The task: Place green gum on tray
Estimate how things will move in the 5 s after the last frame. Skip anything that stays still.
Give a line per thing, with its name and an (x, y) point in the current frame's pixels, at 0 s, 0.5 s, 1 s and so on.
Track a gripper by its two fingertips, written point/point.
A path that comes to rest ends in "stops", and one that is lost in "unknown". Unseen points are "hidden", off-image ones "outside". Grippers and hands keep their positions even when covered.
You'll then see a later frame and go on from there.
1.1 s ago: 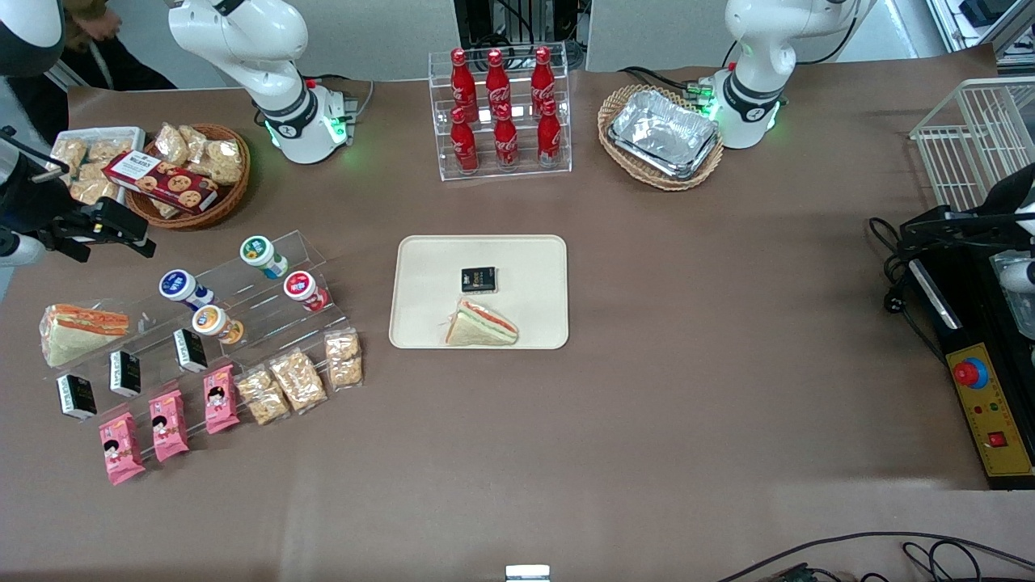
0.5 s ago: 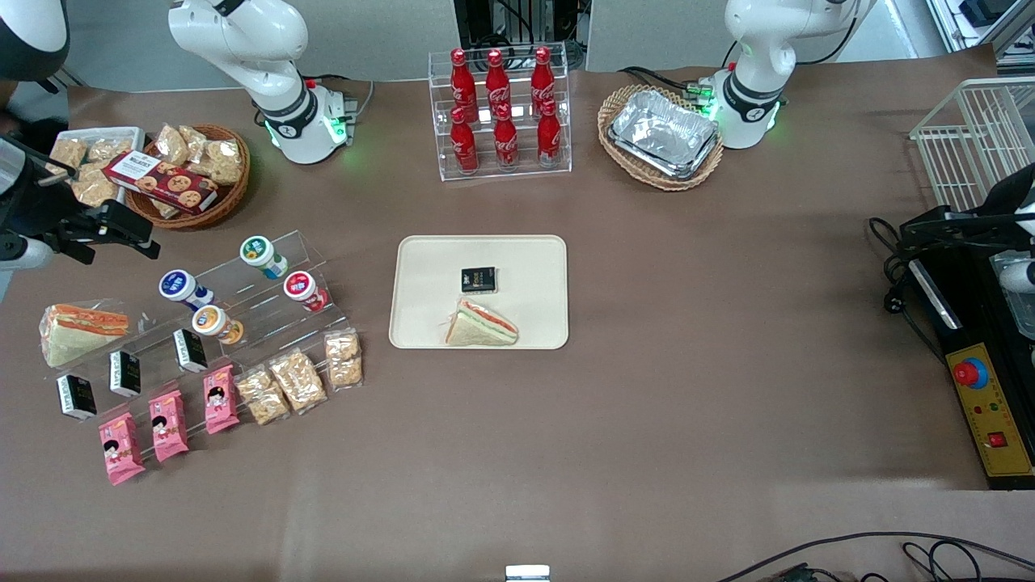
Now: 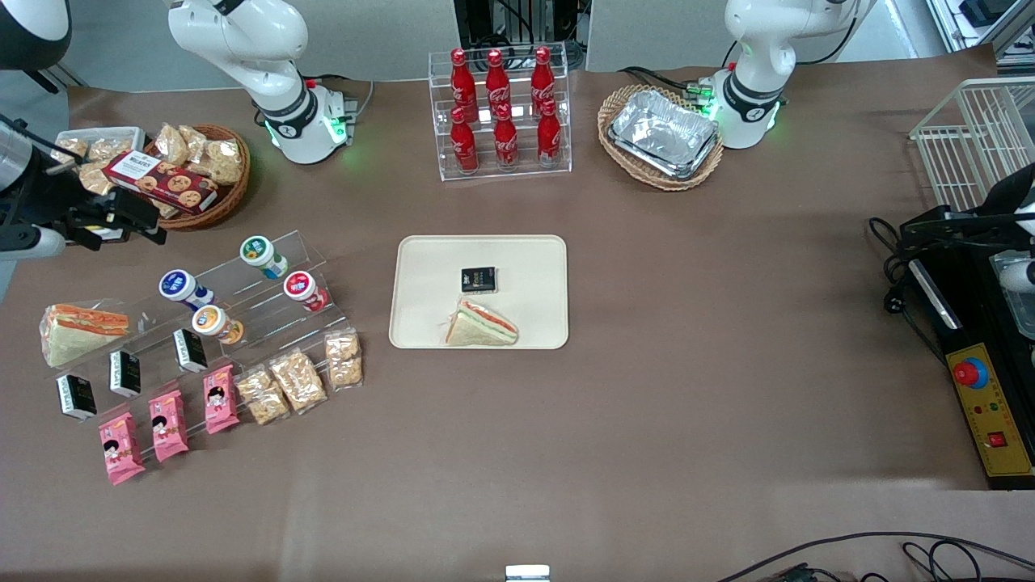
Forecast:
green-capped gum bottle: (264, 257) (264, 257) (264, 257) (264, 257) (264, 257) (264, 257) (264, 257) (256, 250) (246, 240) (235, 230) (291, 222)
gripper: (104, 245)/(163, 239) (136, 226)/(192, 220) (179, 239)/(230, 234) (214, 254)/(262, 249) (227, 257)/(274, 252) (231, 254)/(275, 250) (243, 255)/(272, 253) (241, 257)/(271, 254) (218, 245)/(251, 242) (192, 220)/(228, 217) (283, 199)/(318, 200)

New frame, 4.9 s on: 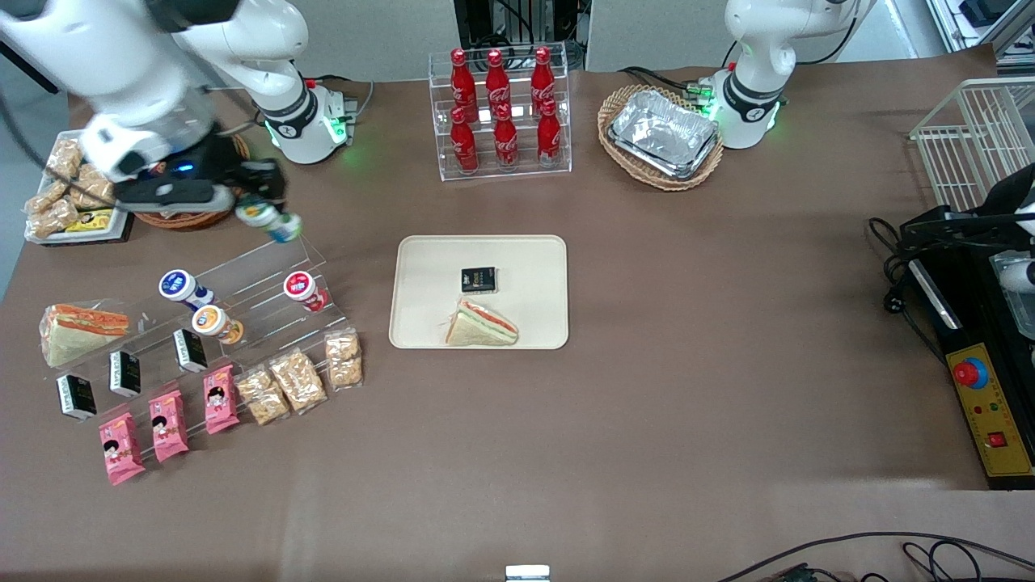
green-capped gum bottle: (268, 218) (348, 230) (383, 263) (407, 263) (425, 257) (428, 251) (422, 257) stops
gripper: (248, 209)/(283, 208) (331, 217)/(363, 220) (368, 256)/(395, 260) (399, 261)/(424, 267) (415, 247)/(439, 252) (414, 240)/(438, 246) (403, 248)/(428, 255) (394, 246)/(433, 255) (385, 250)/(425, 261) (397, 220)/(441, 235) (371, 175)/(426, 189)

